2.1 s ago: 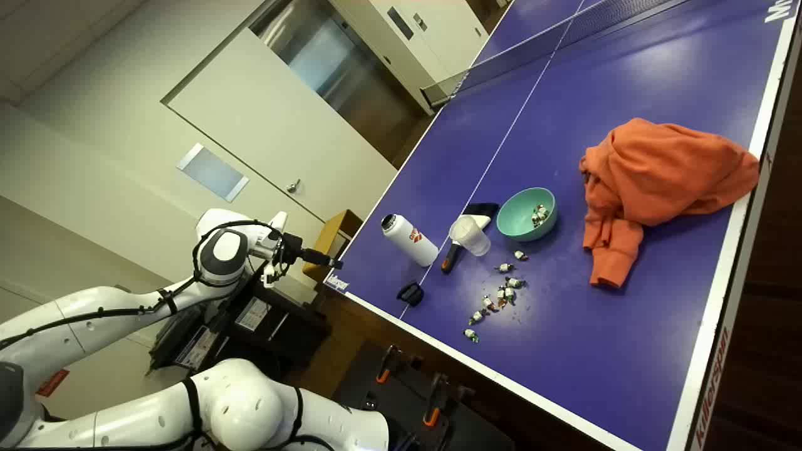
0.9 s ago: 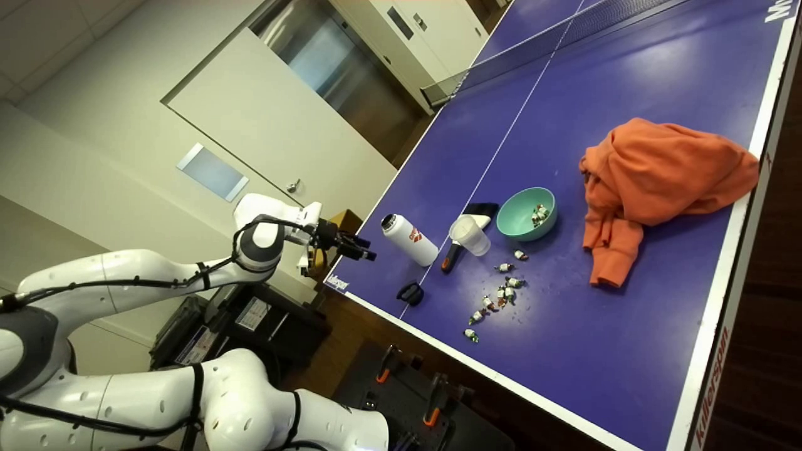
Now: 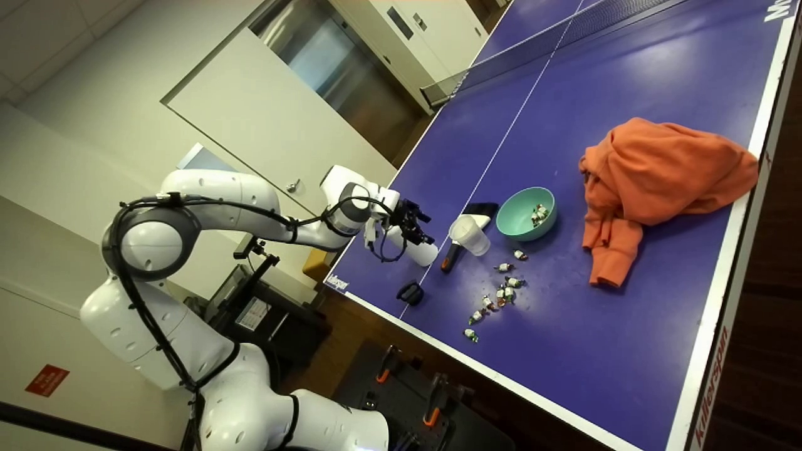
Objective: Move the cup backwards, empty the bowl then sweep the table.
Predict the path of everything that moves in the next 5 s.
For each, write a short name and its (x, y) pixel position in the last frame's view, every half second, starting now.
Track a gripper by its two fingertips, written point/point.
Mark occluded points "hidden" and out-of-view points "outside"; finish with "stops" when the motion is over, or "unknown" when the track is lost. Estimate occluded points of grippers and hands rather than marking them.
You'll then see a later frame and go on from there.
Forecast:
clear plastic cup: (470, 236) (470, 236) (470, 236) (471, 236) (471, 236) (468, 229) (466, 212) (475, 176) (495, 163) (502, 166) (509, 169)
gripper: (432, 241)/(428, 221) (444, 239)/(439, 220) (453, 244)/(451, 223) (460, 253)/(459, 231) (465, 254)/(464, 242) (465, 247)/(465, 246) (461, 223)/(461, 221) (473, 184)/(473, 182) (493, 170)/(493, 169) (500, 174)/(500, 173) (504, 179)/(504, 178)

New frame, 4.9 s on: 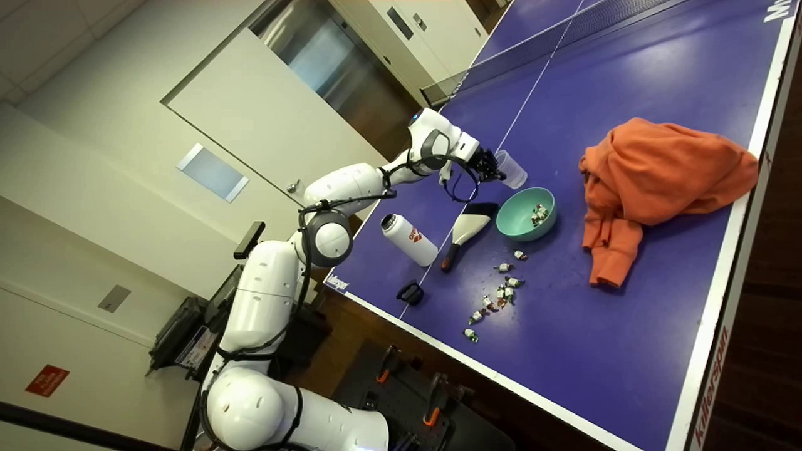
gripper: (504, 178)/(504, 177) (506, 183)/(506, 176) (497, 177)/(497, 159) (489, 168)/(488, 150) (494, 176)/(494, 156) (507, 194)/(505, 173) (513, 241)/(508, 216) (511, 256)/(505, 230) (517, 252)/(512, 226) (532, 250)/(528, 227) (539, 243)/(537, 235)

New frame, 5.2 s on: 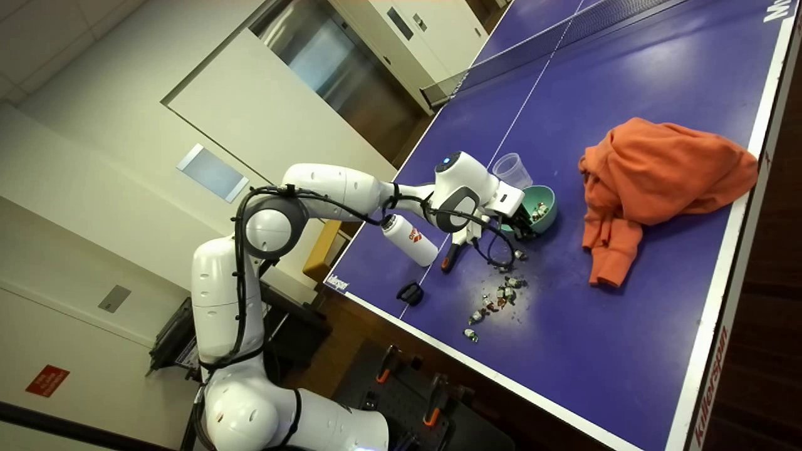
teal bowl: (528, 212) (529, 201) (521, 205) (512, 210) (508, 215) (513, 222) (515, 226) (510, 224) (505, 221) (512, 219) (522, 216)
wrapped candies: (539, 214) hidden hidden hidden hidden hidden hidden hidden (533, 257) stops
gripper: (539, 237)/(538, 234) (539, 223)/(538, 220) (532, 214)/(531, 213) (514, 212)/(514, 212) (498, 217)/(499, 217) (499, 221)/(501, 222) (498, 227)/(501, 228) (487, 225)/(490, 226) (479, 215)/(482, 217) (489, 213)/(492, 214) (509, 219)/(511, 220)

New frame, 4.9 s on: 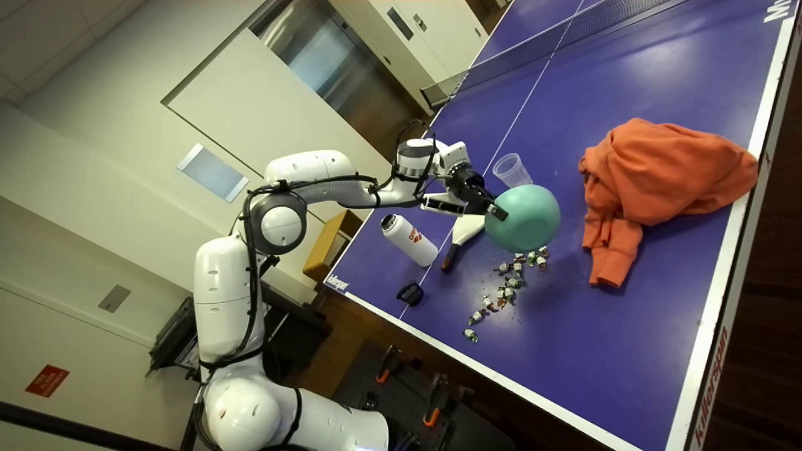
teal bowl: (523, 218) (519, 211) (523, 187) (526, 179) (526, 182) (527, 186) (528, 189) stops
gripper: (506, 217)/(508, 218) (510, 219)/(512, 218) (521, 203)/(522, 201) (531, 195)/(531, 192) (533, 202)/(532, 199) (535, 210)/(535, 208) (536, 214)/(532, 203) (524, 203)/(514, 182) (494, 204)/(481, 187) (466, 230)/(451, 217) (455, 242)/(441, 230)

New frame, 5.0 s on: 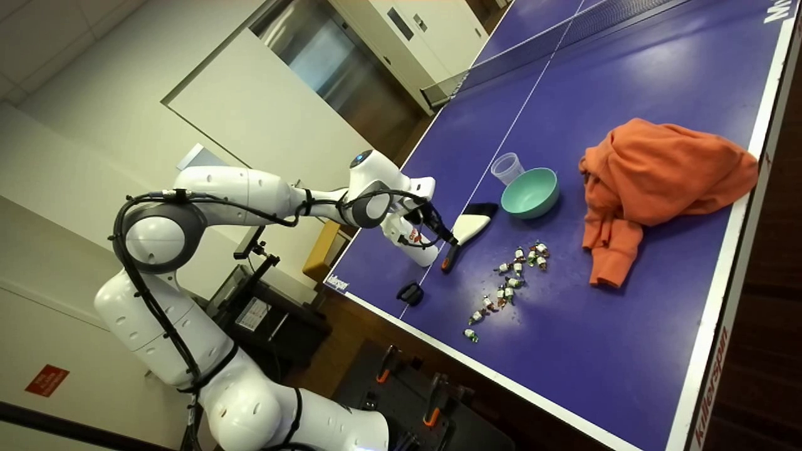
gripper: (455, 242)/(441, 230) (455, 241)/(440, 232) (445, 245)/(429, 238) (443, 246)/(425, 241) (449, 251)/(432, 246) (450, 252)/(434, 245) (450, 250)/(433, 244) (451, 239)/(435, 235) (456, 244)/(440, 240) stops

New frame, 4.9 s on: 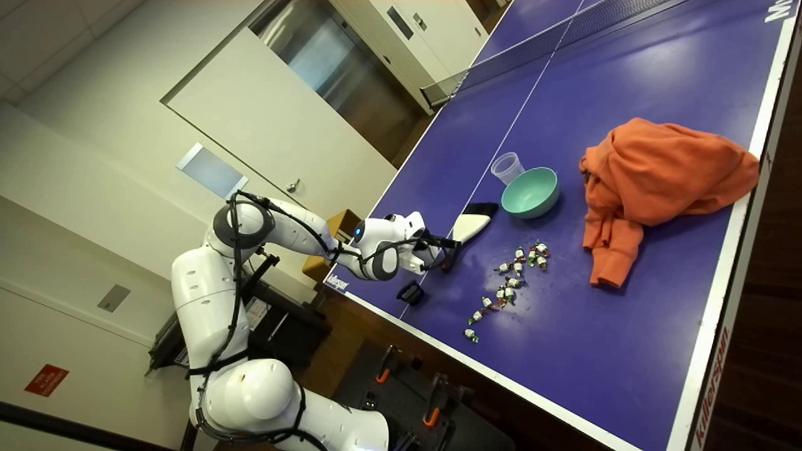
gripper: (459, 243)/(443, 240) (460, 241)/(444, 238) (463, 245)/(447, 243) (465, 246)/(453, 244) (464, 246)/(457, 244) (461, 250)/(453, 249) (455, 247)/(447, 248) (449, 244)/(441, 249) (443, 239)/(434, 247) (442, 247)/(424, 257) (435, 226)/(416, 233)

